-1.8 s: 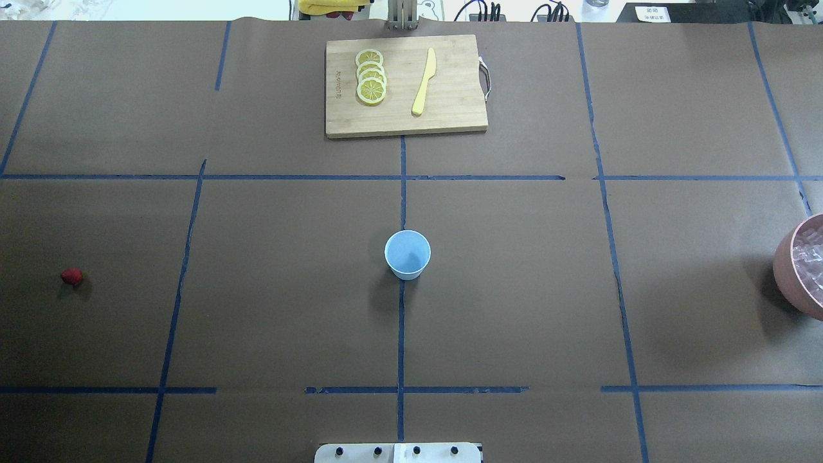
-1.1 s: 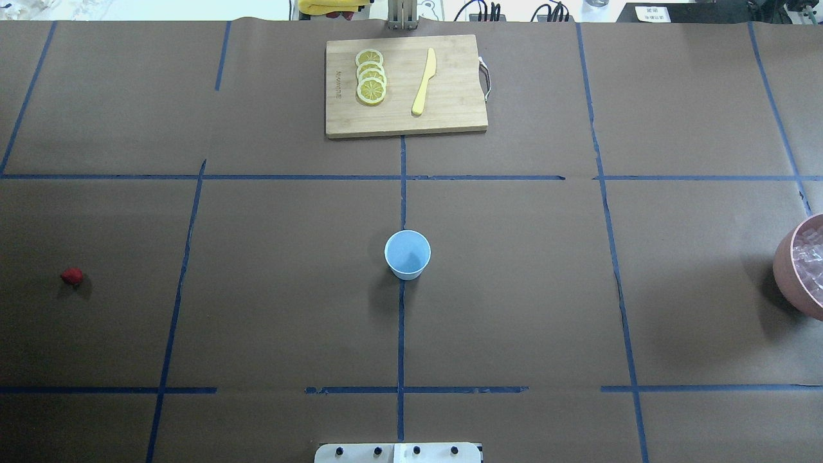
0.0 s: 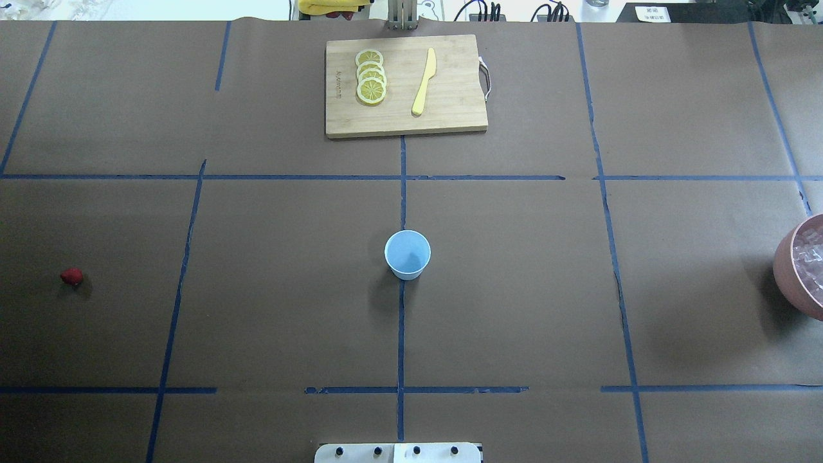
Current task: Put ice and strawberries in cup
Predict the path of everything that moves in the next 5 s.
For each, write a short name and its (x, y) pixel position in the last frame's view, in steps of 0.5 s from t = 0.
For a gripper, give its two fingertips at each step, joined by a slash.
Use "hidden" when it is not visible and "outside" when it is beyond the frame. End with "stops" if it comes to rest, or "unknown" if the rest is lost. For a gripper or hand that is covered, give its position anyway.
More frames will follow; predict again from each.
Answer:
robot's right gripper: outside outside outside (819, 245)/outside (814, 252)/outside (815, 257)/outside (813, 260)/outside (813, 263)/outside (814, 263)/outside (818, 259)/outside (820, 248)/outside

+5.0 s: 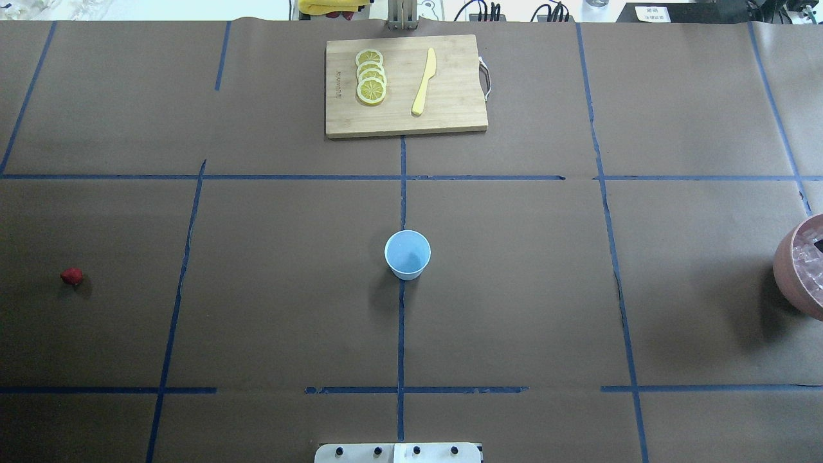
clear ice cube: hidden hidden hidden (460, 224) (417, 237) (406, 244) (409, 254) (411, 262) stops
robot's right gripper: (820, 248)/outside (792, 201)/(802, 195) (620, 181)/(632, 179) (460, 219)/(473, 218) (407, 240)/(420, 239) (400, 246)/(413, 244) (388, 246)/(425, 242) (381, 242)/(434, 237) (445, 209)/(503, 204) (588, 199)/(648, 181) (738, 200)/(798, 171)

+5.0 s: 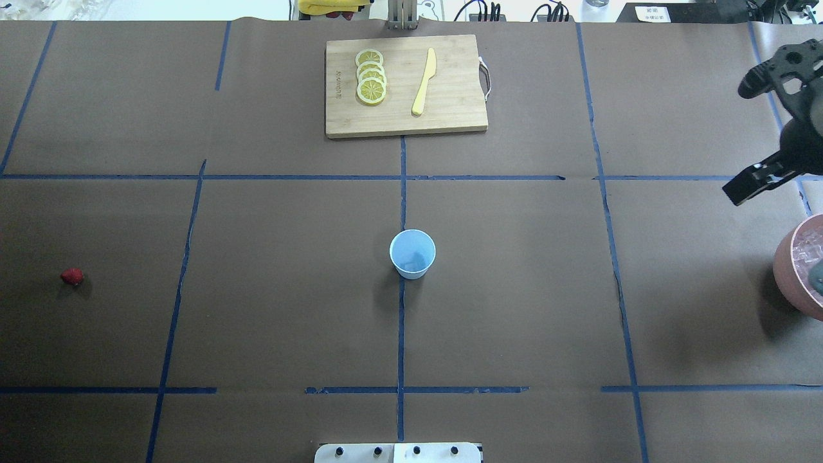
robot's right gripper: (737, 200)/(797, 171) (822, 233)/outside outside outside outside outside outside outside outside outside outside

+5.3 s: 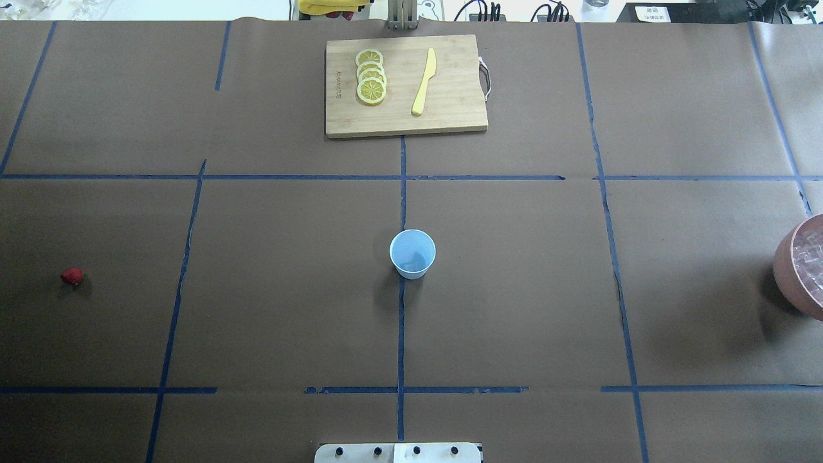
clear ice cube: hidden hidden (517, 203) (487, 219) (426, 250) (415, 255) stops
robot's right gripper: outside (758, 193)/(769, 188) (574, 185)/(586, 184) (456, 225)/(470, 224) (414, 251)/(427, 251) (410, 253)/(423, 253) (406, 253)/(425, 252) (400, 251)/(430, 251) (390, 238)/(444, 237) (398, 218)/(454, 218) (526, 209)/(585, 198)

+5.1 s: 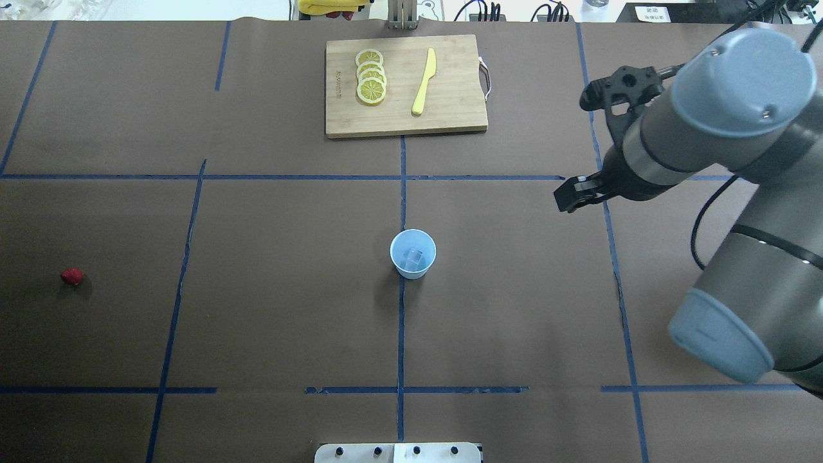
robot's right gripper: (570, 206)/(628, 191) (729, 212)/(782, 187) outside outside outside outside outside outside outside outside outside

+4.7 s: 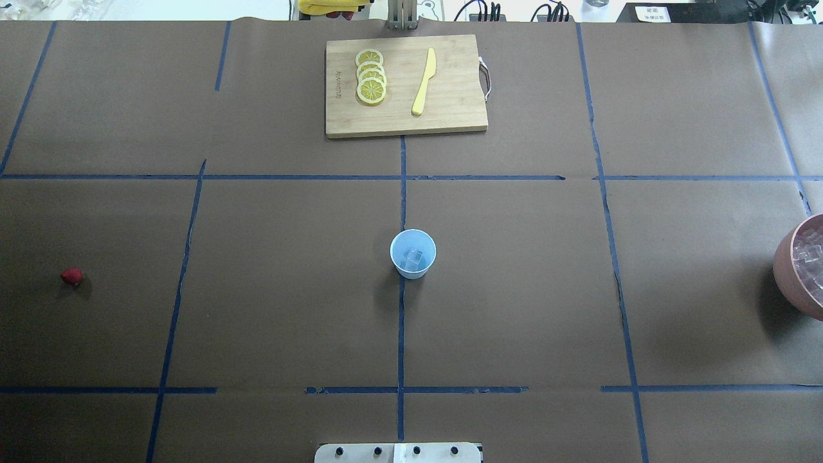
clear ice cube: hidden hidden hidden hidden hidden hidden (646, 194) (510, 221) (433, 242) (421, 249) (413, 255)
robot's right gripper: outside outside outside outside outside (808, 212)/(818, 205) (647, 193)/(659, 189) (490, 226)/(503, 225) (425, 241)/(438, 241) (410, 247)/(423, 247) (406, 252)/(419, 251)

